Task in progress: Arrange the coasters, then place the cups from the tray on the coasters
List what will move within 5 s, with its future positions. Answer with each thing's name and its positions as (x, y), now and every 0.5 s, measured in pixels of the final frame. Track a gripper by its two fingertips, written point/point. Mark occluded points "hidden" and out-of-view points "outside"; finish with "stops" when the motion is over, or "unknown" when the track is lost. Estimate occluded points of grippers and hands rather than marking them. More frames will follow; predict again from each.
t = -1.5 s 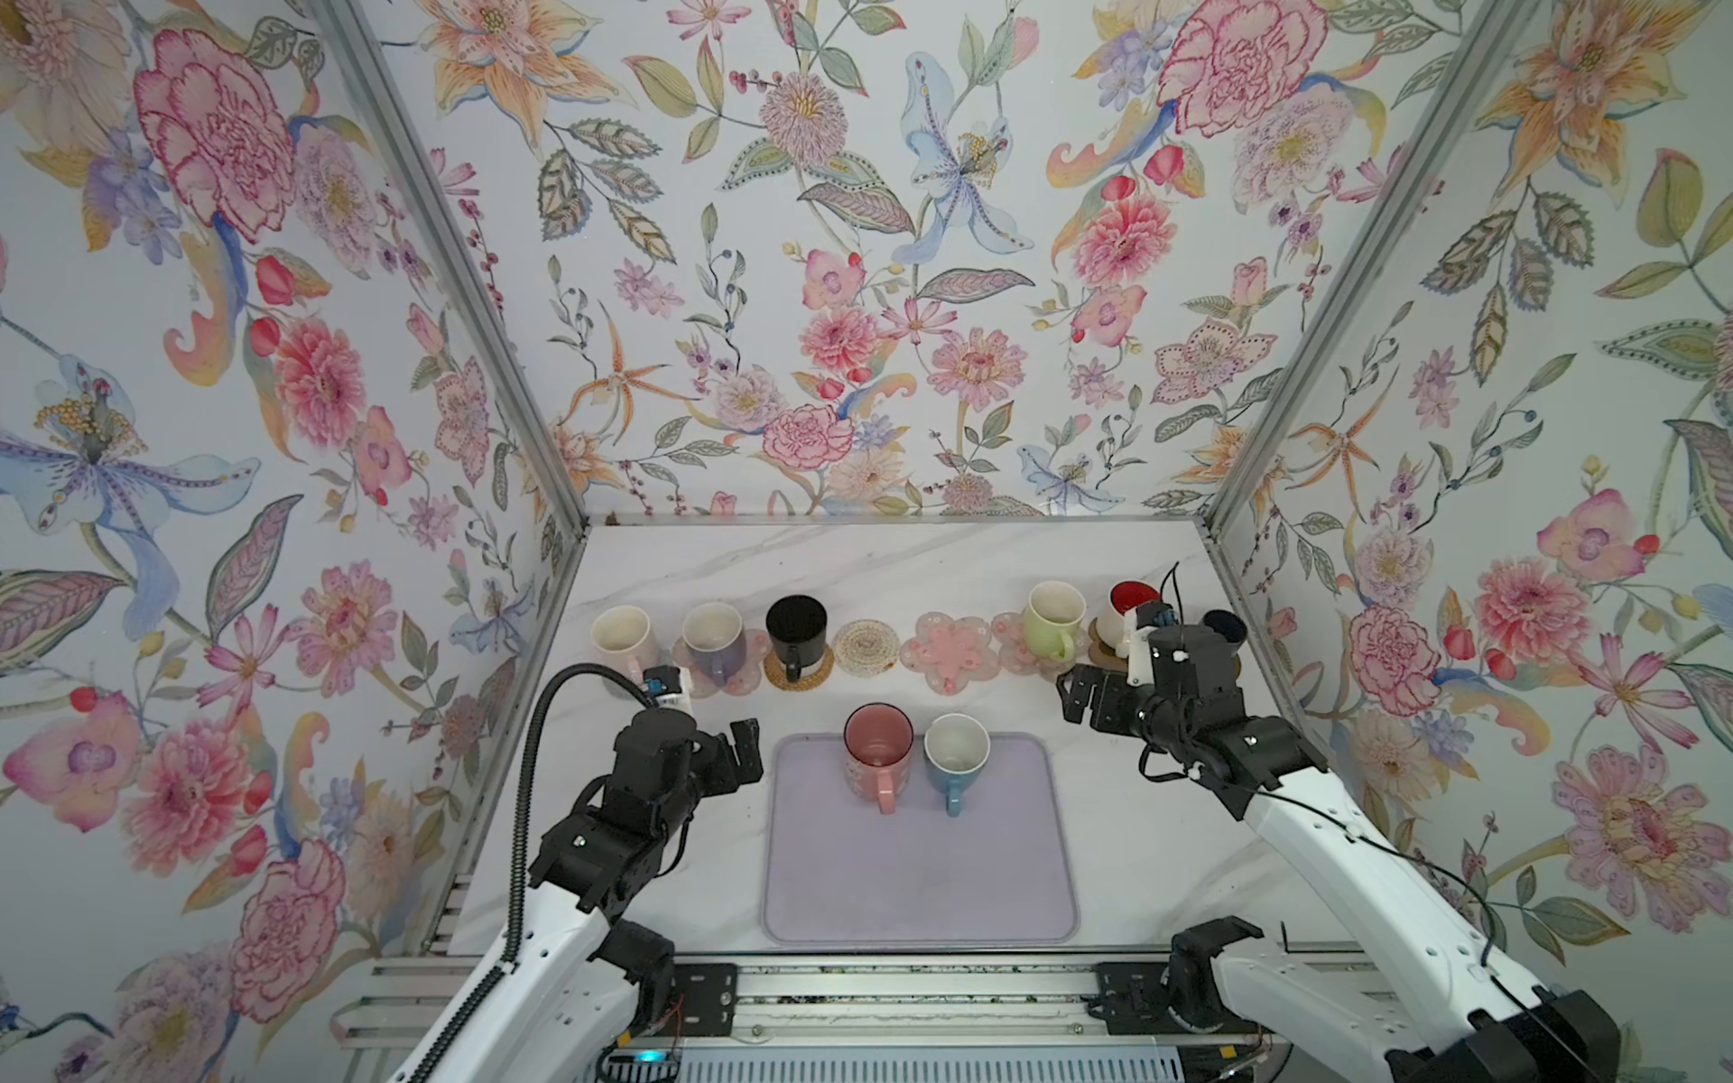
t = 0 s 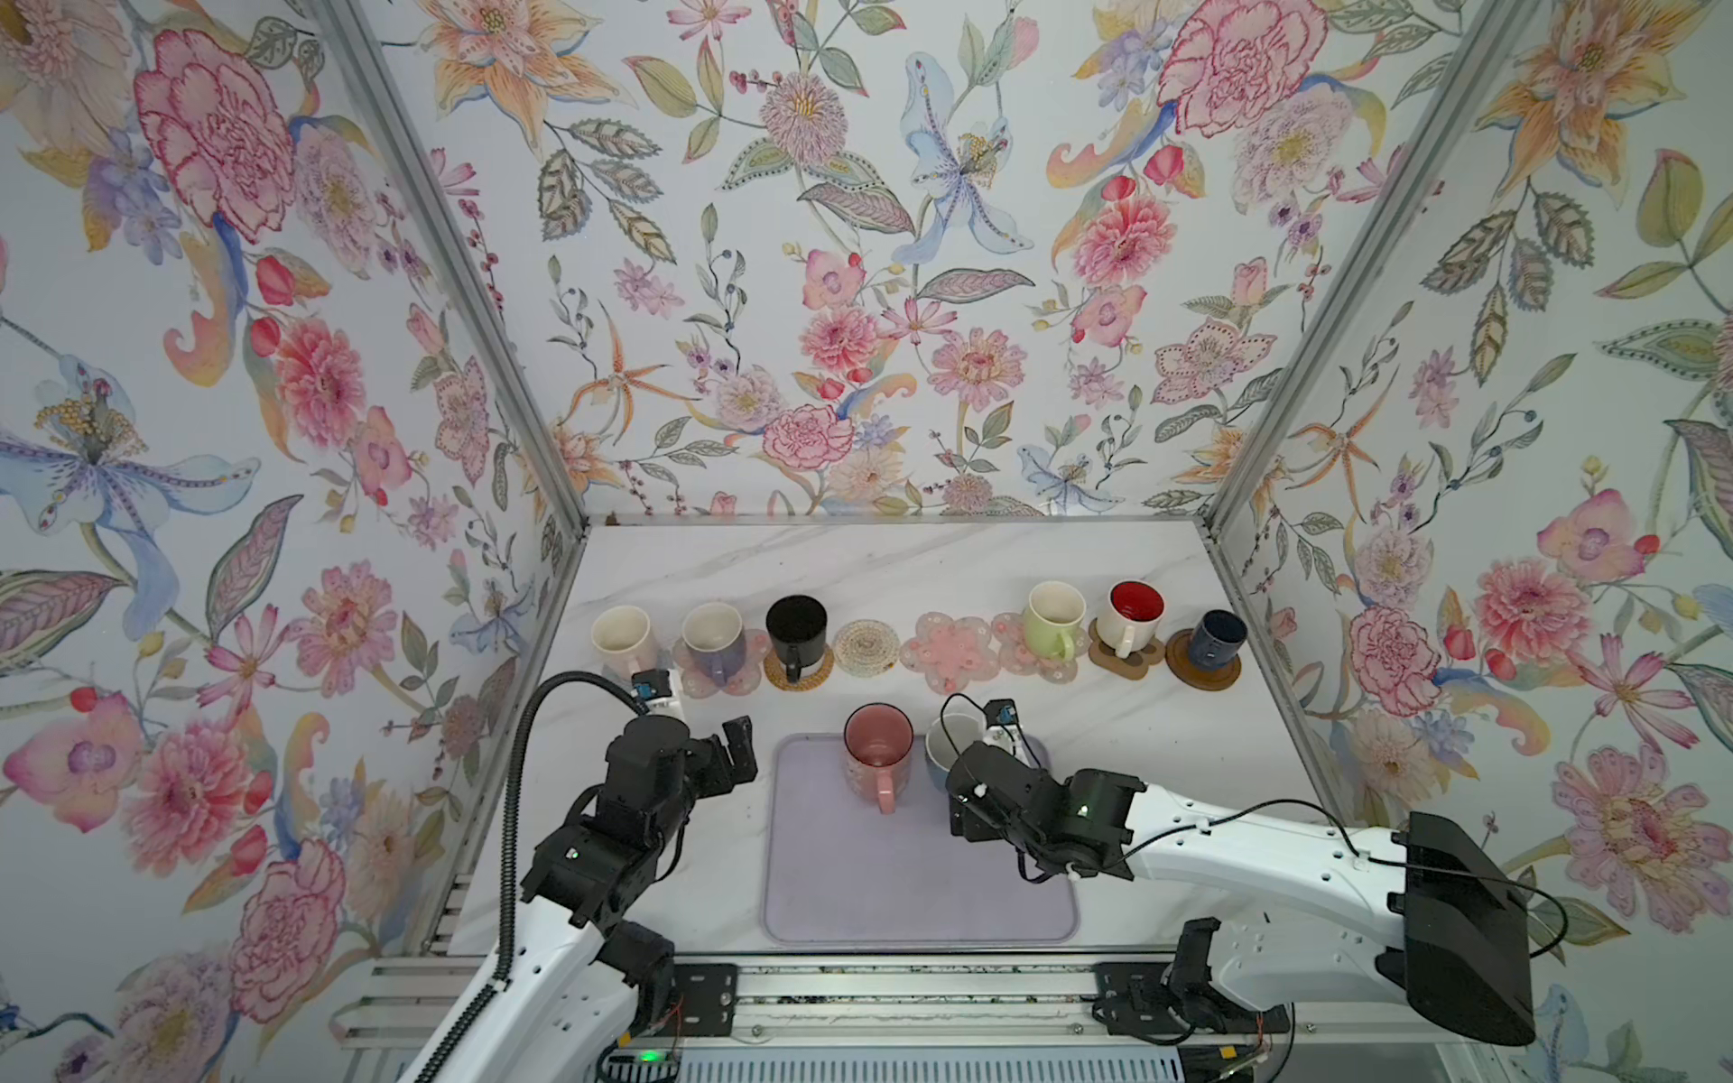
blue mug with white interior: (956, 755) (956, 755) (961, 755) (975, 723) (980, 663) (972, 648) (965, 638) stops
right gripper: (950, 801)/(978, 777) (948, 799)/(968, 784) (950, 799)/(964, 788) (972, 766)/(988, 758) (978, 699)/(994, 690) (971, 678)/(987, 670) (965, 665)/(982, 657) (962, 662)/(979, 654) (959, 660)/(988, 649) (983, 656)/(1026, 645) (1007, 653)/(1064, 642)

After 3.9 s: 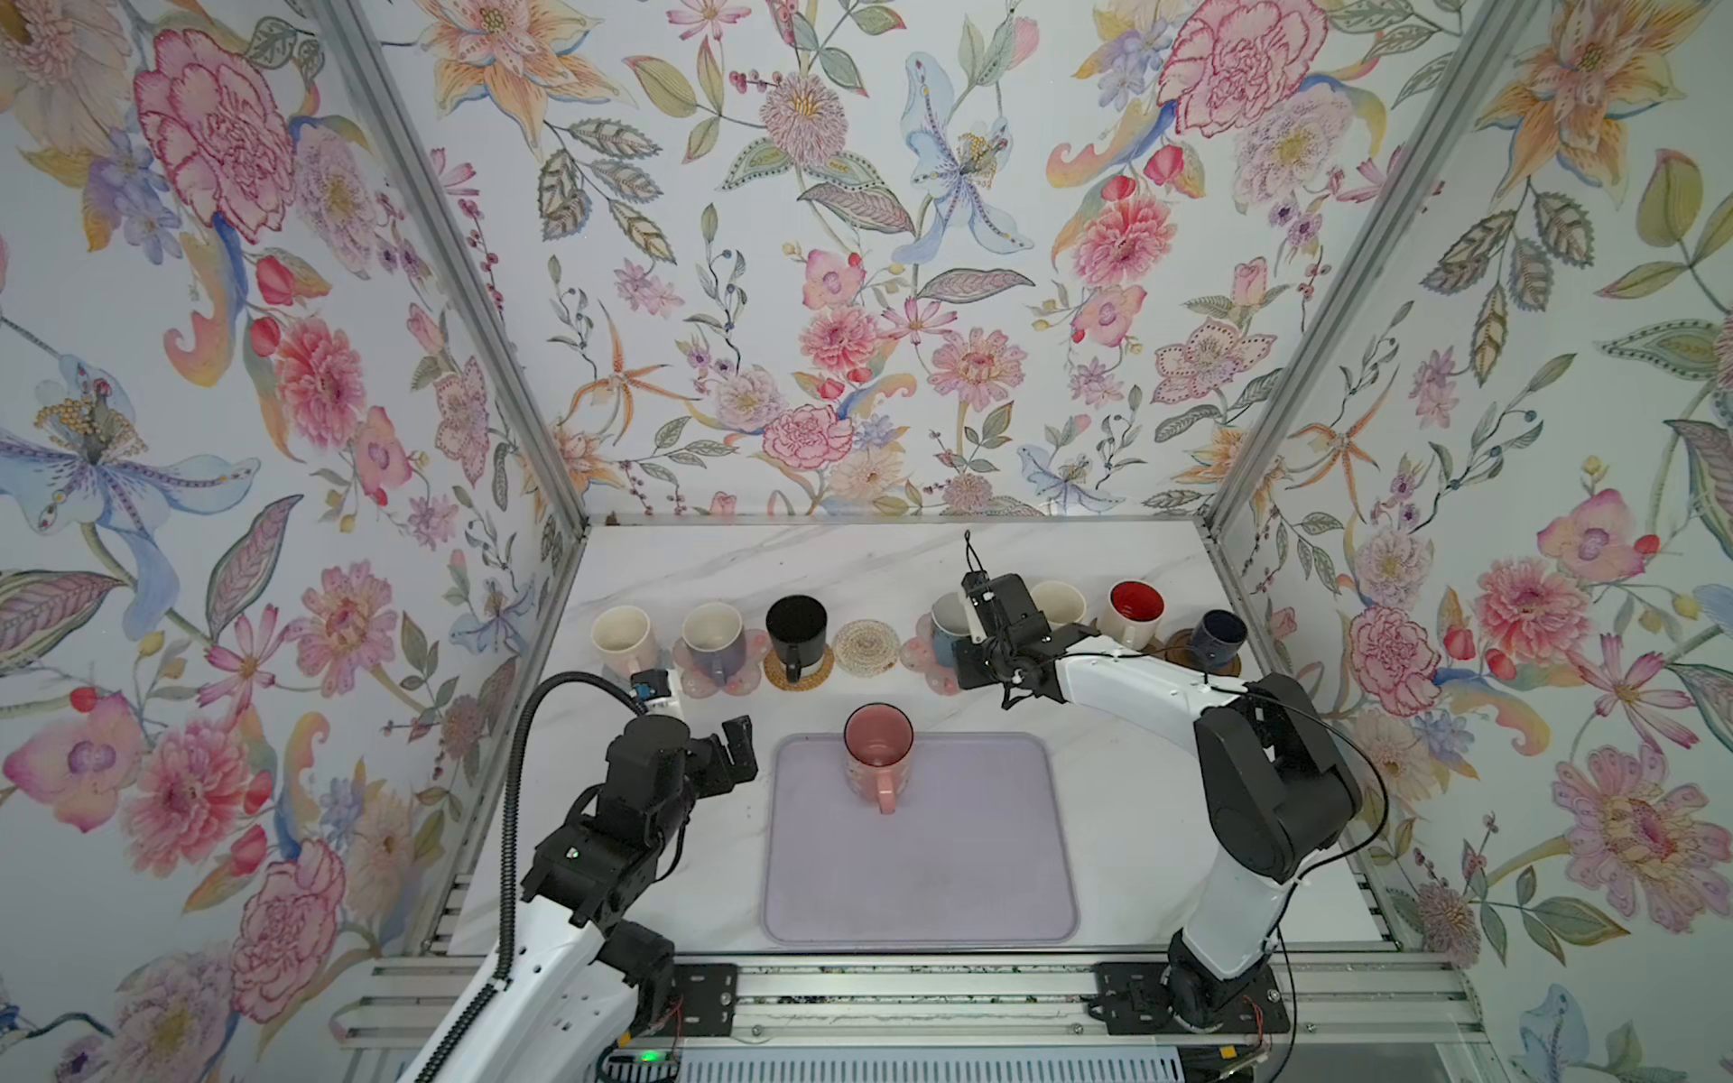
pink mug: (877, 753) (877, 753) (877, 753) (877, 753) (877, 753) (877, 753) (877, 753) (877, 753) (877, 753) (867, 732) (848, 690)
left gripper: (682, 717)/(745, 720) (681, 716)/(743, 719) (680, 715)/(742, 718) (736, 732)/(787, 744) (801, 753)/(839, 775) (864, 773)/(892, 805) (874, 782)/(899, 803) (877, 788)/(896, 799) (877, 788)/(894, 797) (866, 768)/(884, 776) (846, 724)/(865, 732)
right gripper: (956, 661)/(983, 650) (980, 657)/(1021, 646) (1004, 653)/(1059, 642) (1019, 660)/(1075, 650) (1033, 669)/(1088, 660) (1045, 677)/(1099, 669) (1049, 678)/(1102, 670) stops

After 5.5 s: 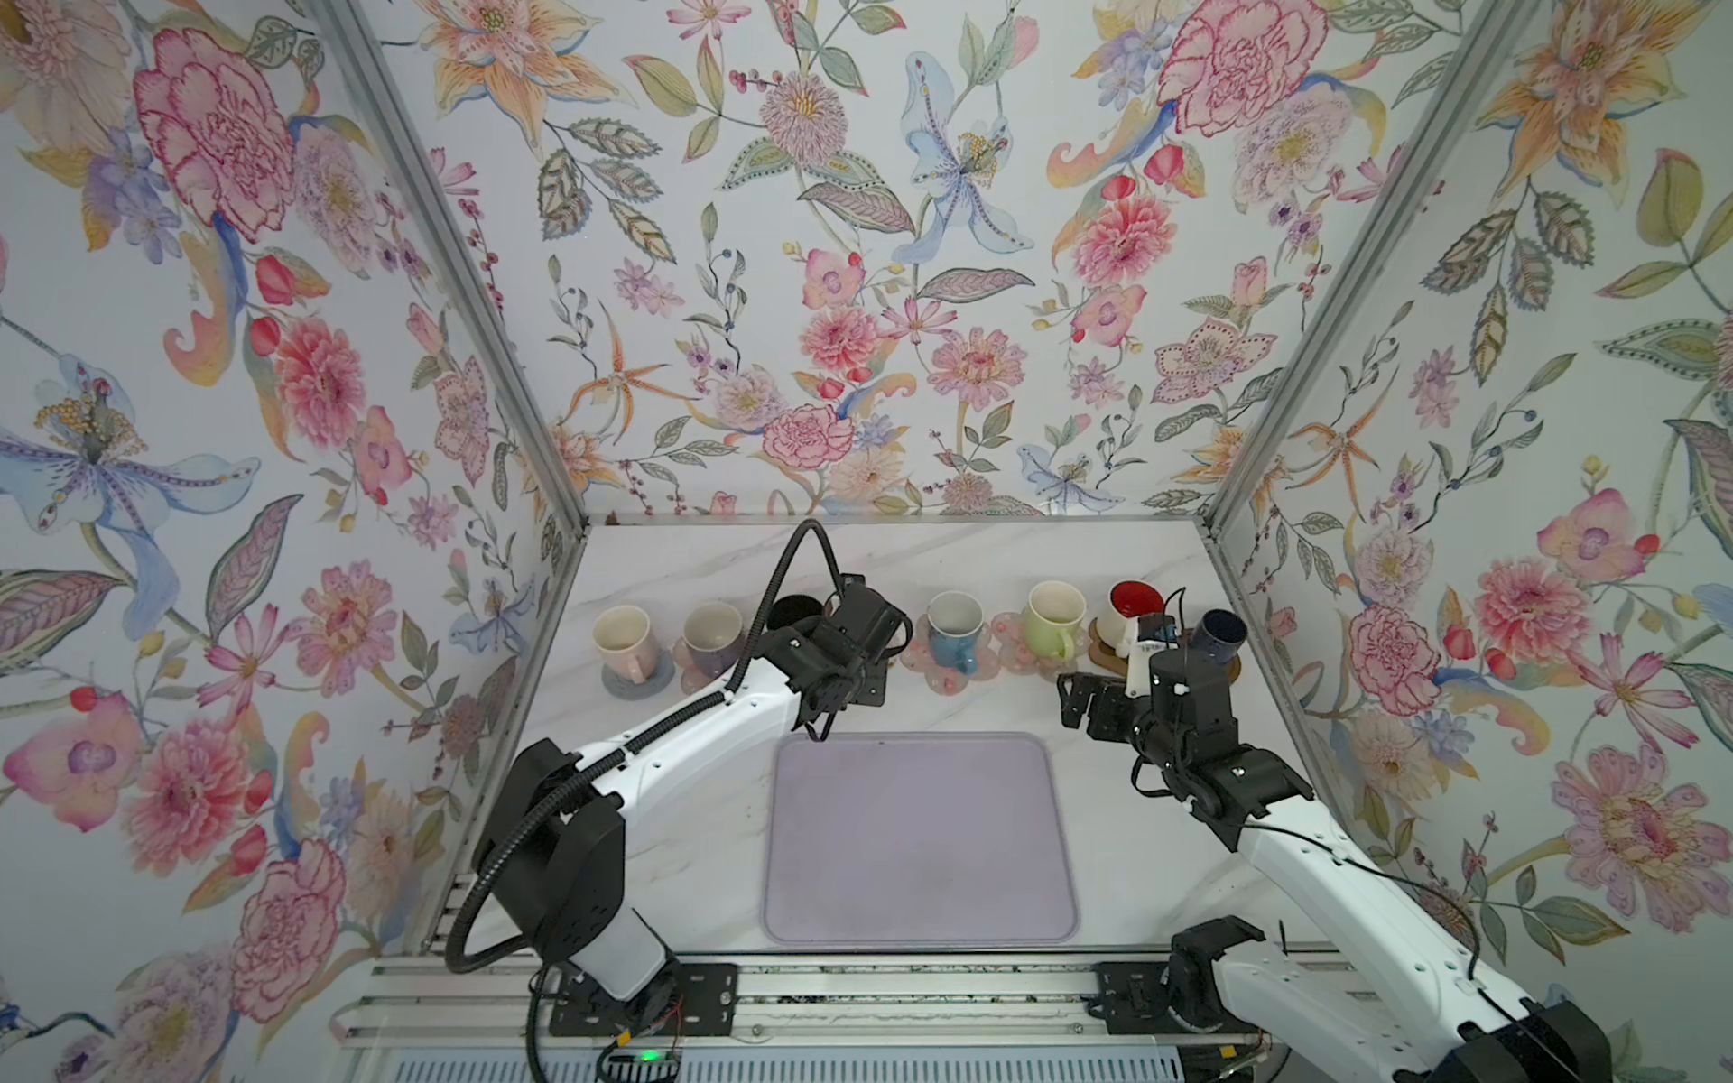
left gripper: (861, 663)/(877, 671) (867, 654)/(883, 660) (870, 648)/(886, 654) (871, 645)/(888, 651) (869, 644)/(888, 650) (862, 635)/(898, 640) (816, 635)/(865, 638) (720, 663)/(786, 666) (666, 685)/(743, 685) (653, 693)/(731, 690) (621, 700)/(693, 697)
right gripper: (1064, 677)/(1116, 669) (1066, 677)/(1118, 669) (1068, 677)/(1119, 669) (1069, 677)/(1121, 669) (1070, 677)/(1121, 669) (1070, 677)/(1121, 669) (1079, 678)/(1134, 674) (1109, 691)/(1170, 690) (1133, 690)/(1202, 695) (1148, 677)/(1224, 690) (1141, 672)/(1219, 684)

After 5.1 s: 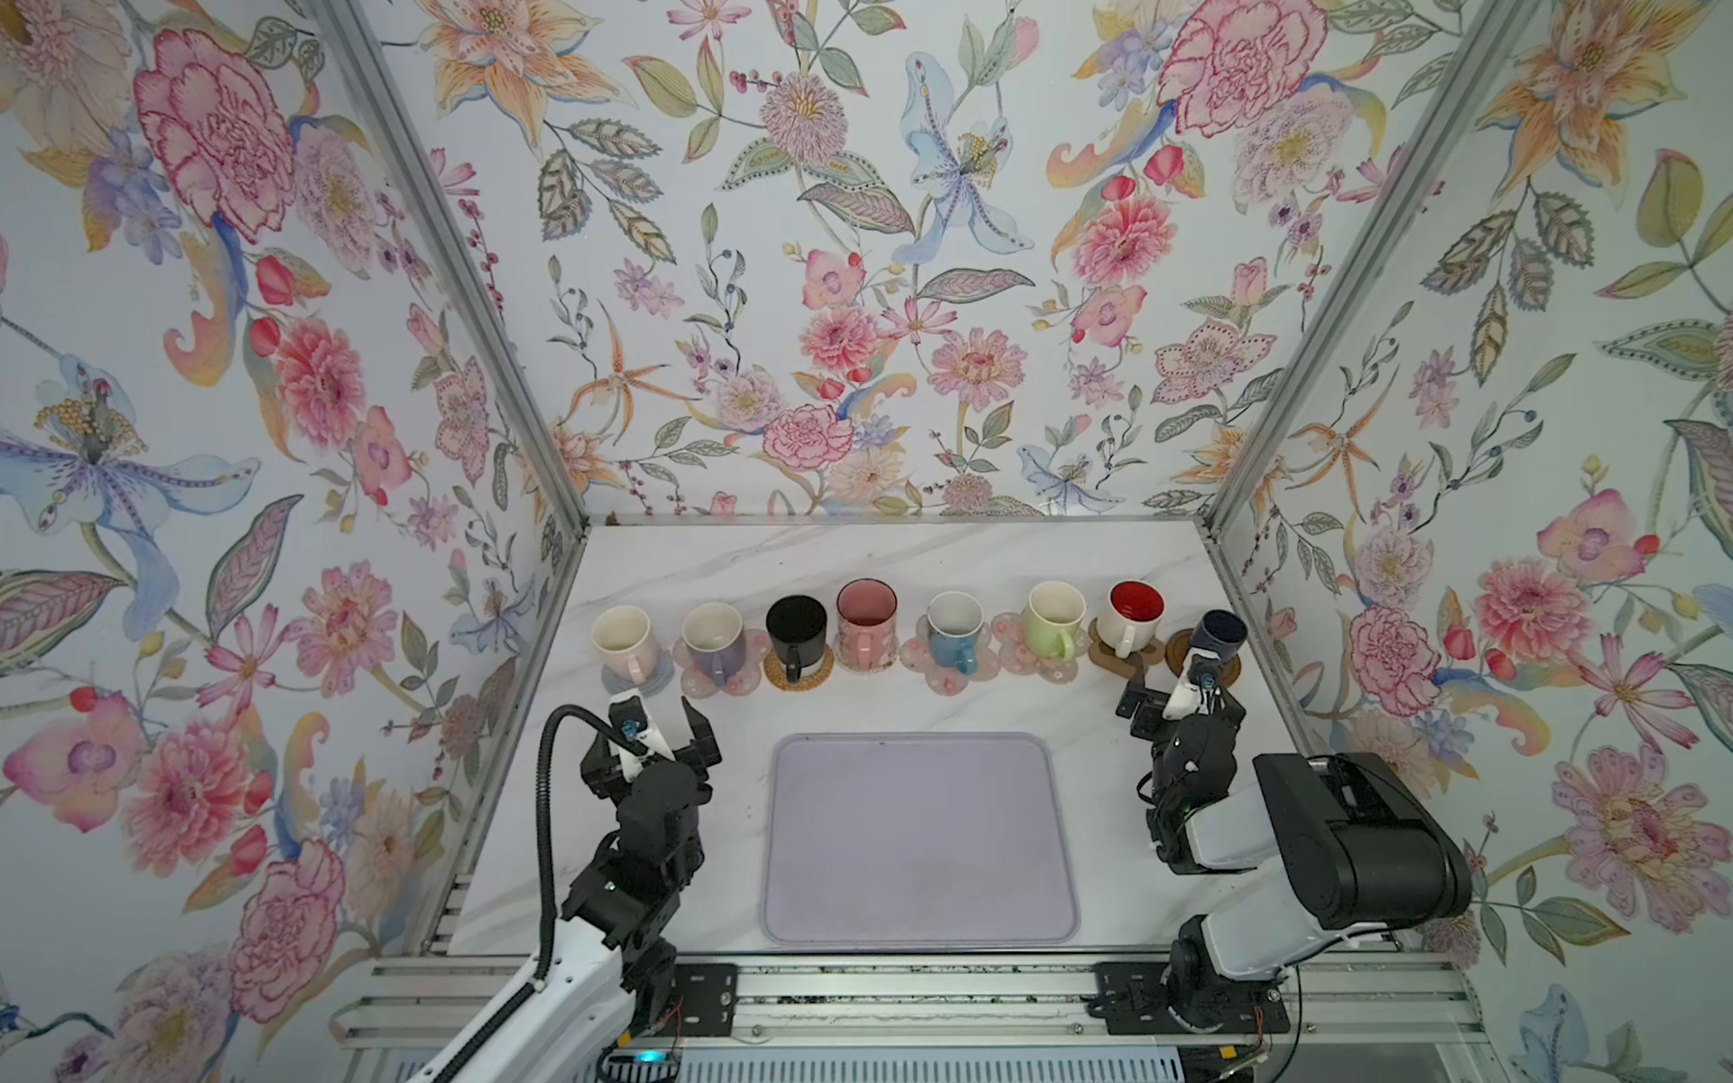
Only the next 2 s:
left gripper: (615, 701)/(685, 699) (611, 697)/(681, 693) (607, 693)/(677, 688) (607, 653)/(674, 647) (615, 658)/(680, 652)

